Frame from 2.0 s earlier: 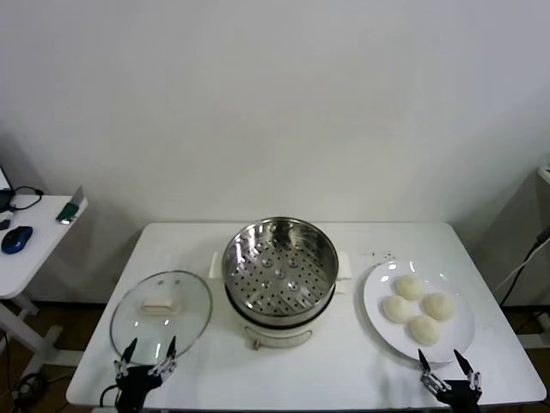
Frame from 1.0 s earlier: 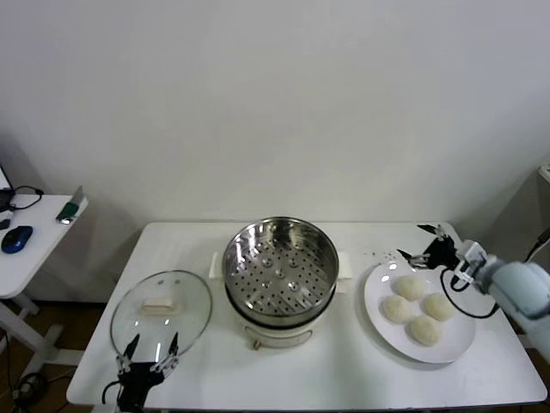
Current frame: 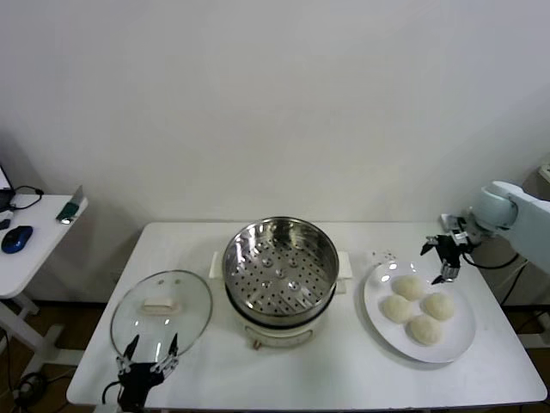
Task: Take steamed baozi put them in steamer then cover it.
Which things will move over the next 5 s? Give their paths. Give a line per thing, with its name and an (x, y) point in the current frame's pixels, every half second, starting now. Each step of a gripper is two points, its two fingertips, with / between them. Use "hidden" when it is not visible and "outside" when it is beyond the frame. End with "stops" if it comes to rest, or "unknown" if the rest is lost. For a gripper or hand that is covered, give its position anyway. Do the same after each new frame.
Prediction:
white baozi: (409, 286) (409, 286) (409, 286) (408, 286) (401, 262) (332, 215) (295, 242) (284, 248) (280, 249) stops
robot's right gripper: (423, 265)/(433, 293) (411, 272)/(419, 300) (409, 272)/(416, 299) (408, 276)/(415, 297) (385, 231)/(396, 252) (306, 220)/(329, 234) (278, 243)/(303, 247) (270, 248)/(293, 251) (263, 237)/(294, 243) (328, 207)/(356, 230) (404, 253)/(420, 286)

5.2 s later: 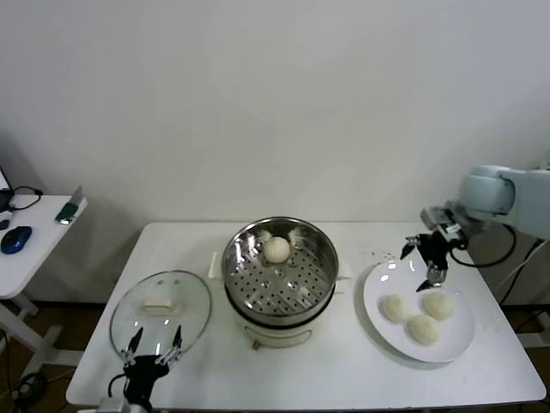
white baozi: (396, 308) (396, 308) (396, 308) (396, 308) (393, 292) (346, 250) (293, 219) (264, 253) (252, 266) stops
robot's right gripper: (405, 269)/(418, 302) (401, 286)/(410, 317) (398, 293)/(405, 323) (398, 296)/(404, 322) (393, 278)/(399, 302) (362, 208)/(368, 234) (285, 214)/(288, 242) (264, 243)/(267, 270) (255, 254)/(258, 280) (258, 250)/(262, 282) (317, 222)/(325, 254)

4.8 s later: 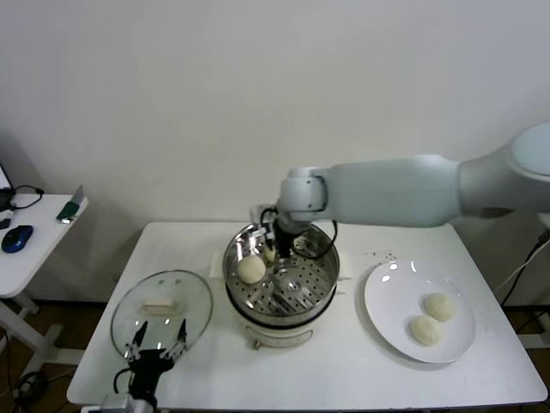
white baozi: (425, 330) (425, 330) (425, 330) (425, 330) (425, 329) (424, 327) (422, 317) (385, 275) (324, 234) (295, 273) (286, 296)
robot's right gripper: (284, 236)/(290, 267) (378, 236)/(388, 268) (420, 286)/(431, 320) (428, 307)/(440, 341) (426, 314)/(437, 348) (424, 315)/(434, 344) (416, 302)/(427, 329) (381, 234)/(399, 259) (308, 230)/(338, 247) (280, 275)/(312, 282) (274, 292)/(304, 297)

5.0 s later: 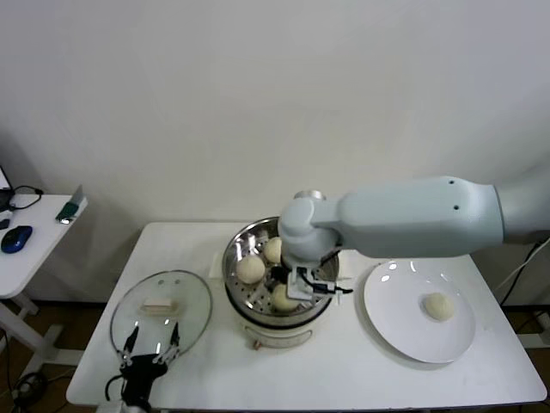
white baozi: (438, 306) (438, 306) (438, 306) (438, 306) (438, 306) (438, 306) (438, 304) (438, 298) (437, 292) (400, 277) (353, 259)
robot's right gripper: (274, 292)/(304, 297) (266, 294)/(299, 300) (306, 250)/(341, 264) (403, 221)/(429, 249) (441, 263)/(456, 294) (446, 286)/(458, 317) (442, 290)/(451, 321) (440, 293)/(448, 319) (440, 286)/(447, 309) (406, 221)/(414, 246) (338, 207)/(347, 233)

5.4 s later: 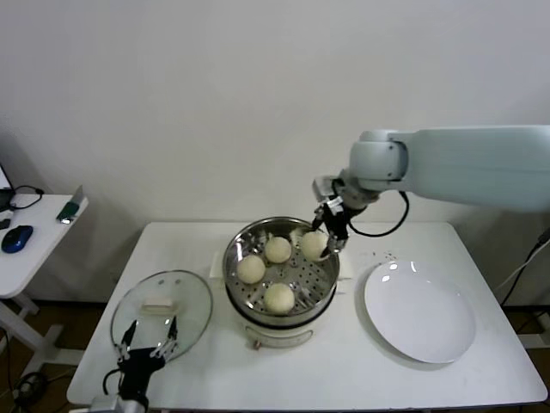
white baozi: (315, 245) (313, 257) (311, 269) (310, 274) stops
robot's left gripper: (134, 320)/(173, 315) (134, 320)/(172, 315) (134, 319)/(172, 314) (134, 318)/(172, 314) (137, 317)/(176, 314) (132, 317)/(172, 316) (124, 323)/(165, 324) (113, 321)/(156, 324) (105, 317)/(139, 328) (136, 305)/(152, 321) (144, 295)/(154, 312)
robot's right gripper: (317, 235)/(325, 260) (313, 253)/(321, 278) (312, 257)/(321, 283) (309, 244)/(319, 276) (302, 170)/(292, 201) (365, 150)/(340, 172) (413, 195)/(381, 209) (432, 266)/(397, 273) (441, 305)/(406, 308) (440, 319)/(405, 321) (440, 324)/(404, 326)

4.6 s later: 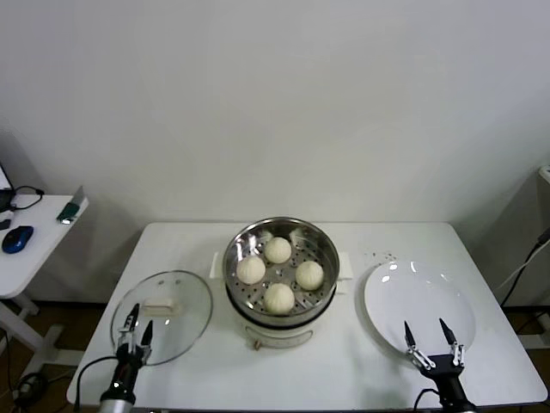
glass lid with white handle: (161, 318) (161, 318) (161, 318) (161, 318) (159, 316) (140, 293) (158, 260) (208, 246) (267, 252) (286, 257) (283, 262)
robot's left gripper: (138, 304)/(153, 320) (146, 292)/(155, 309) (148, 284)/(156, 301) (154, 289)/(158, 299) (157, 294)/(157, 295) (136, 271)/(137, 272) (135, 227)/(136, 229) (197, 215)/(198, 217) (260, 218)/(261, 221) (279, 225)/(279, 228) (281, 231)/(281, 233)
robot's right gripper: (441, 320)/(405, 322) (440, 325)/(404, 326) (442, 327)/(406, 329) (443, 329)/(406, 330) (441, 330)/(404, 331) (443, 332)/(406, 334) (442, 333)/(405, 335) (438, 324)/(401, 328) (439, 322)/(403, 326) stops

